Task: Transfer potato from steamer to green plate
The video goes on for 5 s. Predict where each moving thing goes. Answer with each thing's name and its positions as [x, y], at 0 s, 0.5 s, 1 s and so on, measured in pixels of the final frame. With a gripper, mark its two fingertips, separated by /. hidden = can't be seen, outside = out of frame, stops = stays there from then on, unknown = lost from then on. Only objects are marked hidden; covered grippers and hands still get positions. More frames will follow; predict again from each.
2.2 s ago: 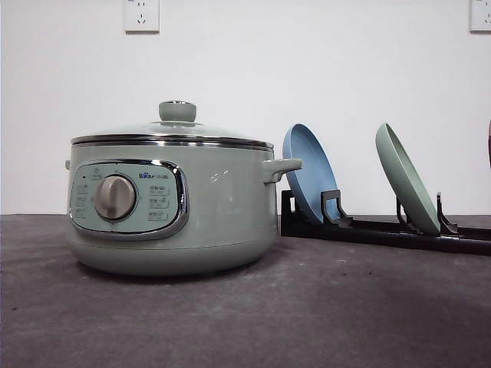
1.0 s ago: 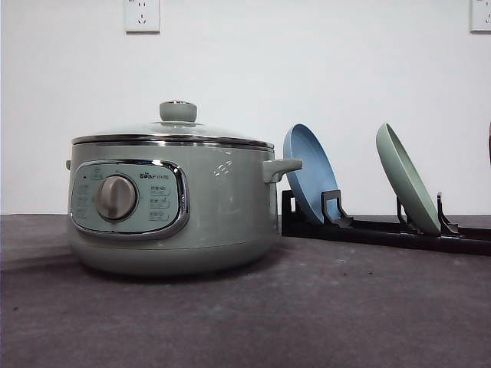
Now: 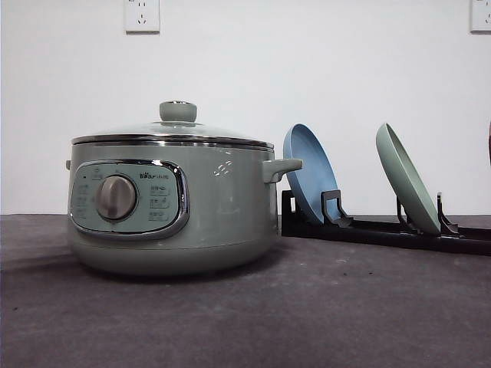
green plate: [407, 179] [407, 179] [407, 179] [407, 179] [408, 177] [407, 128] [424, 50] [446, 66] [421, 151] [404, 234] [398, 293]
right gripper: outside [360, 20]/[417, 60] [363, 64]/[409, 89] [366, 108]/[400, 118] [372, 139]/[394, 137] [381, 78]/[393, 75] [379, 2]/[390, 0] outside outside [362, 234]/[372, 216] [341, 297]/[373, 265]

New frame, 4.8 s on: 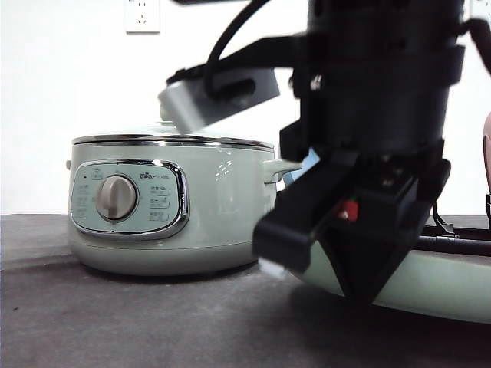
green plate: [400, 281] [394, 310] stops
glass steamer lid: [173, 129] [173, 129] [173, 129] [173, 129] [173, 129] [173, 129] [173, 129] [173, 129] [173, 129] [175, 112] [159, 77]
left gripper: outside outside outside outside outside [128, 80]/[188, 57] [154, 110]/[209, 96] [155, 116]/[204, 107] [159, 123]/[205, 118] [163, 100]/[197, 99] [143, 56]/[179, 57]
right gripper: [359, 305]/[367, 284] [315, 285]/[381, 236] [356, 38]/[431, 80] outside outside outside outside outside outside outside outside

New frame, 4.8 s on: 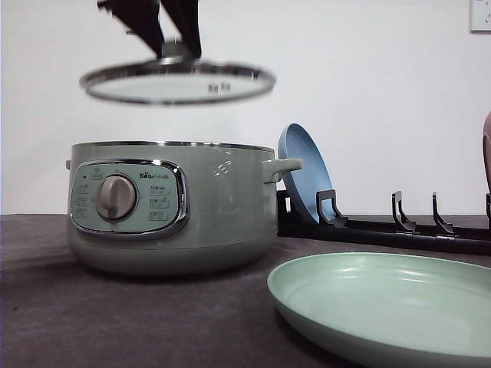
glass steamer lid: [178, 78] [123, 74] [67, 70] [35, 72] [31, 72] [32, 76] [34, 79] stops
left gripper: [162, 57]/[198, 57] [107, 53]/[142, 55] [51, 48]/[86, 52] [11, 49]/[48, 54] [5, 50]/[42, 54] [6, 53]/[43, 57] stops
right gripper: outside outside outside [315, 0]/[359, 19] [230, 39]/[278, 70] [159, 114]/[207, 131] [148, 169]/[195, 175] [159, 183]/[193, 185] [189, 119]/[220, 111] outside outside

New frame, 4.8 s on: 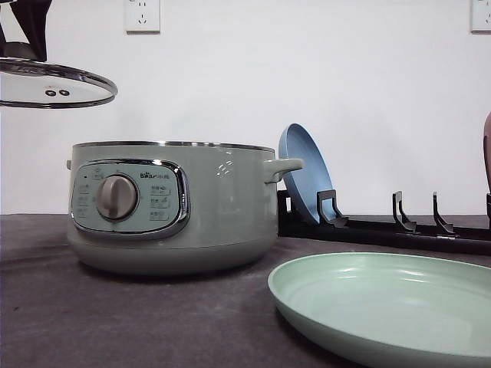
glass steamer lid: [33, 81] [33, 81] [33, 81] [33, 81] [33, 81] [33, 81] [41, 80] [54, 79] [99, 75] [161, 69] [163, 111]
orange-brown potato: hidden hidden hidden [427, 262] [422, 280] [427, 287] [431, 288] stops
left gripper: [5, 57]/[44, 61] [6, 57]/[44, 61] [6, 57]/[44, 61] [6, 57]/[44, 61] [6, 57]/[44, 61] [6, 57]/[44, 61] [16, 57]/[55, 61] [32, 57]/[71, 60] [80, 49]/[118, 52] [144, 38]/[182, 39] [151, 87]/[189, 91]
right gripper: outside outside outside [380, 264]/[434, 247] [375, 283]/[430, 265] [360, 196]/[427, 205] outside outside outside outside outside

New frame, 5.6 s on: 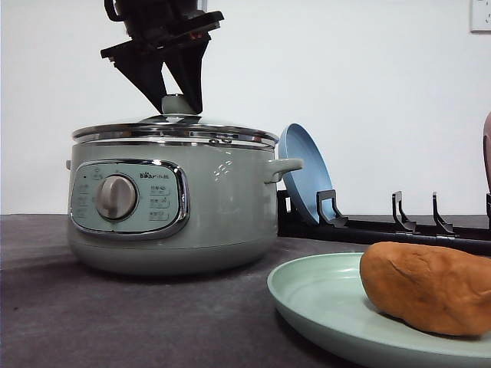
left gripper: [164, 114]/[199, 113] [160, 116]/[196, 116] [161, 117]/[195, 118] [163, 121]/[198, 120] [162, 121]/[196, 120] [161, 118]/[197, 117] [149, 105]/[201, 100] outside outside outside outside

